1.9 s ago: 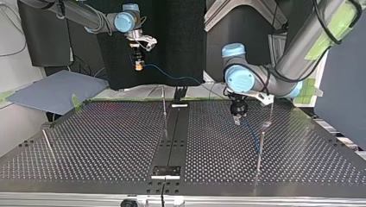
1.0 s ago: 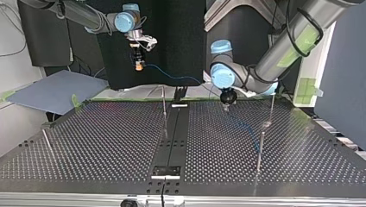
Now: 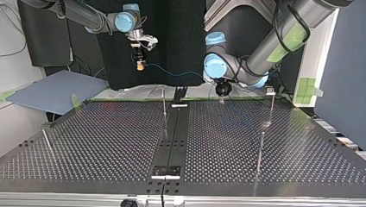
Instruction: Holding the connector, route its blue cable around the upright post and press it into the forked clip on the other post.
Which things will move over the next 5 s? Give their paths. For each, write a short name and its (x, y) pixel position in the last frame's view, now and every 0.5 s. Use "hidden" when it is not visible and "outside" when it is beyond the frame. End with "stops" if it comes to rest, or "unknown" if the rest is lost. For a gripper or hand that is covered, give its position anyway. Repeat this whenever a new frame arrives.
blue cable: (216, 87) (218, 86) (220, 85) (220, 85) (222, 84) (223, 84) stops
orange connector: (140, 66) (140, 66) (141, 66) (141, 67) (143, 67) (145, 68) (147, 69) (149, 70) (153, 71) stops
robot's left gripper: (225, 98) (218, 91) (207, 84) (207, 81) (202, 80) (197, 79) (195, 79) (195, 79) (191, 80) (188, 79) (188, 76)
robot's right gripper: (142, 66) (142, 66) (142, 66) (142, 66) (144, 67) (146, 66) (148, 67) (151, 69) (154, 70) (153, 71) (153, 72)

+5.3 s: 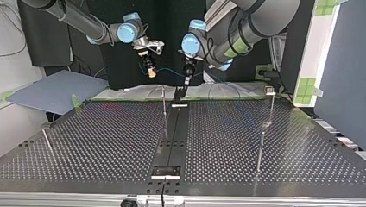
blue cable: (226, 83) (225, 85) (221, 91) (222, 85) (217, 86) (214, 88) (212, 89) (210, 89) (209, 90) (207, 90) (206, 93)
orange connector: (152, 74) (153, 73) (153, 73) (148, 76) (145, 78) (143, 80) (141, 82) (139, 84) (136, 86) (134, 88) (132, 88)
robot's left gripper: (187, 80) (188, 82) (188, 82) (186, 81) (180, 79) (176, 78) (176, 78) (176, 78) (174, 81) (174, 84) (174, 84)
robot's right gripper: (153, 73) (153, 72) (153, 72) (148, 75) (145, 77) (144, 79) (142, 80) (138, 82) (138, 85) (136, 87) (133, 87)

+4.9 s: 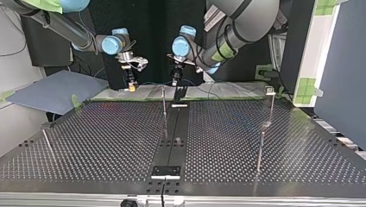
blue cable: (206, 93) (205, 94) (203, 95) (203, 96) (204, 99) (205, 101) (206, 104) (204, 109) (204, 109) (206, 107) (210, 105)
orange connector: (132, 88) (131, 89) (129, 90) (128, 92) (128, 92) (129, 93) (130, 91) (129, 94) (125, 98) (127, 97) (128, 95)
robot's left gripper: (174, 84) (173, 85) (172, 86) (172, 87) (174, 90) (174, 90) (176, 93) (175, 97) (175, 99) (178, 98) (180, 94)
robot's right gripper: (134, 87) (132, 88) (130, 89) (129, 91) (129, 91) (130, 92) (131, 90) (131, 93) (127, 96) (128, 95) (130, 94)

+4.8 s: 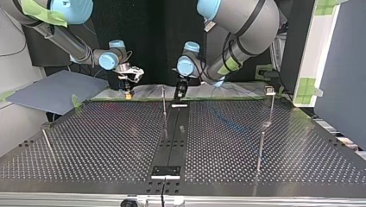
orange connector: (128, 96) (127, 94) (127, 94) (126, 97) (122, 101) stops
robot's left gripper: (180, 95) (180, 94) (181, 94) (181, 98) (179, 100) (180, 102) (180, 101) (175, 94) (174, 90) (173, 91) (169, 87)
robot's right gripper: (130, 95) (128, 93) (128, 93) (128, 95) (124, 99) stops

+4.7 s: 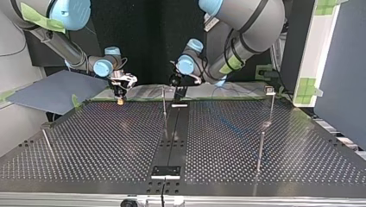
orange connector: (120, 102) (120, 102) (121, 101) (121, 101) (121, 101) (121, 101) (123, 100) (125, 99) (124, 98) (126, 97) (129, 97)
robot's left gripper: (171, 88) (168, 88) (164, 85) (164, 85) (164, 84) (162, 83) (164, 83) (169, 80) (180, 74) (186, 69) (194, 57)
robot's right gripper: (122, 100) (122, 100) (122, 100) (122, 99) (123, 99) (123, 99) (125, 98) (126, 98) (126, 96) (127, 95) (130, 95)

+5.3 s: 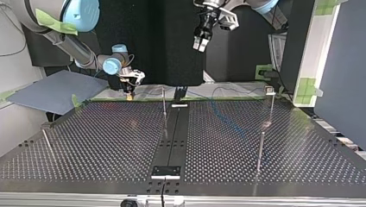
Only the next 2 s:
blue cable: (211, 103) (210, 103) (209, 103) (206, 104) (202, 106)
orange connector: (129, 98) (129, 100) (128, 106) (127, 111) (124, 116)
robot's left gripper: (198, 49) (204, 38) stops
robot's right gripper: (131, 96) (130, 98) (128, 104) (129, 109) (124, 114)

